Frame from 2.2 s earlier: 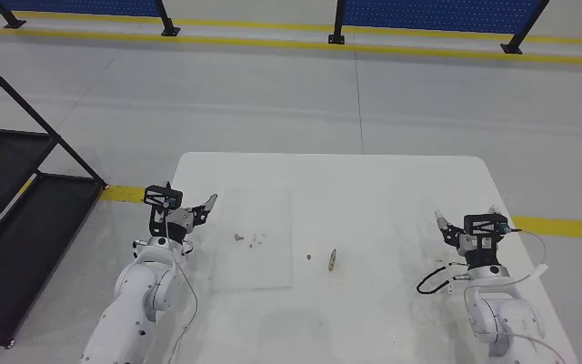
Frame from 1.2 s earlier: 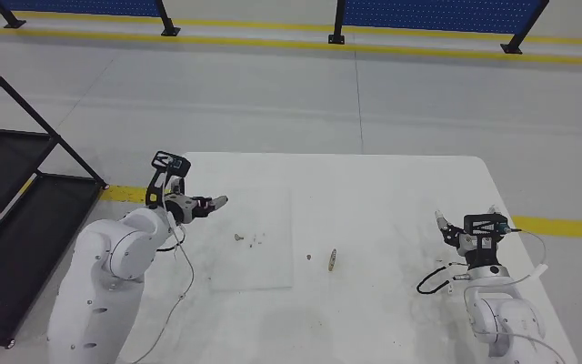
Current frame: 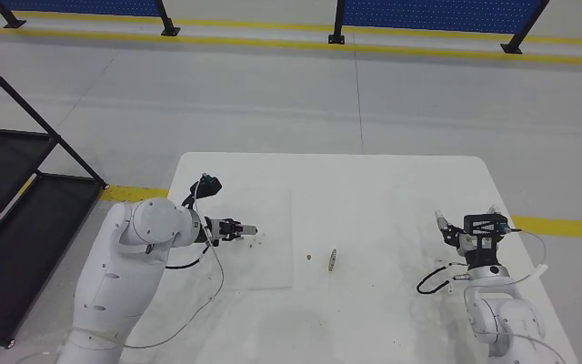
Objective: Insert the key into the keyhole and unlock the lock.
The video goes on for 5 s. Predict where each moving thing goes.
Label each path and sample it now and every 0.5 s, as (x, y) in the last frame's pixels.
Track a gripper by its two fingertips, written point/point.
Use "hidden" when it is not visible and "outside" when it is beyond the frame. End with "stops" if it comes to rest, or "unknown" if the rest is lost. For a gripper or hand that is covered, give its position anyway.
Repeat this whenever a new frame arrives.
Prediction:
small metal key: (238, 238) (238, 238) (238, 238) (239, 238) (239, 237) (238, 236) (237, 236) (228, 231) (222, 224) (227, 210) (212, 207)
clear plastic plate: (254, 238) (254, 238) (254, 238) (254, 238) (253, 237) (253, 237) (252, 237) (243, 238) (238, 238) stops
left gripper: (256, 230)/(200, 230) (242, 238)/(227, 238) (242, 238)/(232, 237) (242, 236)/(236, 236) (240, 235)/(237, 235) (239, 235)/(236, 235) (237, 234)/(235, 234) (228, 229)/(225, 229) (223, 223)/(219, 223) (226, 210)/(223, 211) (210, 207)/(207, 209)

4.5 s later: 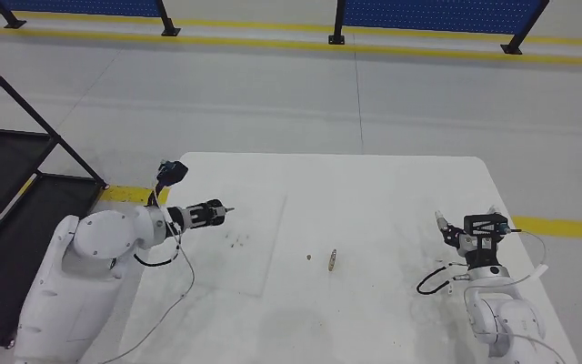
small metal key: (227, 210) (212, 207) (197, 203) (187, 201) stops
left gripper: (226, 210)/(223, 211) (210, 207)/(207, 209) (194, 204)/(192, 206) (185, 202)/(183, 205) stops
right gripper: (437, 212)/(494, 207) (437, 212)/(494, 207) (437, 212)/(494, 207) (432, 211)/(488, 204) (413, 206)/(468, 197) (378, 222)/(432, 213) (366, 229)/(418, 219) (347, 240)/(398, 230) (324, 258)/(371, 247) (319, 267)/(363, 255) (313, 270)/(356, 258)

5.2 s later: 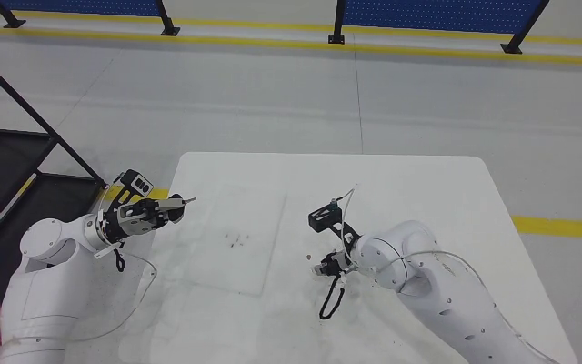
small metal key: (187, 201) (187, 201) (187, 201) (187, 201) (187, 201) (187, 201) (187, 201) (187, 201) (209, 209) (236, 217) (261, 223)
brass padlock: (332, 260) (332, 260) (332, 260) (331, 260) (328, 250) (327, 242) (327, 232) (324, 226) (321, 229) stops
left gripper: (185, 202)/(183, 205) (185, 202)/(183, 205) (185, 202)/(183, 205) (185, 202)/(183, 205) (185, 202)/(183, 205) (185, 202)/(183, 205) (185, 202)/(183, 205) (185, 202)/(183, 205) (205, 209)/(203, 212) (232, 217)/(230, 219) (257, 222)/(256, 224)
right gripper: (313, 270)/(356, 258) (312, 265)/(351, 258) (320, 262)/(342, 258) (327, 261)/(335, 259) (323, 249)/(330, 250) (322, 238)/(327, 243) (323, 227)/(326, 234) (321, 222)/(322, 229) (318, 225)/(319, 232) stops

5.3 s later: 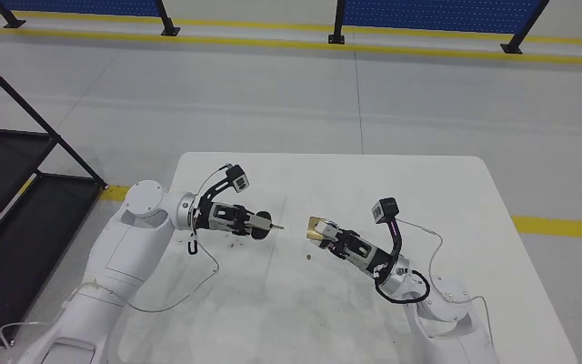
small metal key: (275, 227) (276, 227) (286, 229) (288, 231) (290, 233) (292, 232) stops
left gripper: (271, 225)/(269, 227) (272, 225)/(270, 227) (282, 228)/(281, 230) (284, 230)/(283, 232) (287, 231)/(285, 233) (288, 231)/(288, 232) (290, 230)/(289, 232) stops
right gripper: (316, 226)/(317, 233) (316, 226)/(317, 233) (315, 238)/(316, 244) (312, 237)/(314, 244) stops

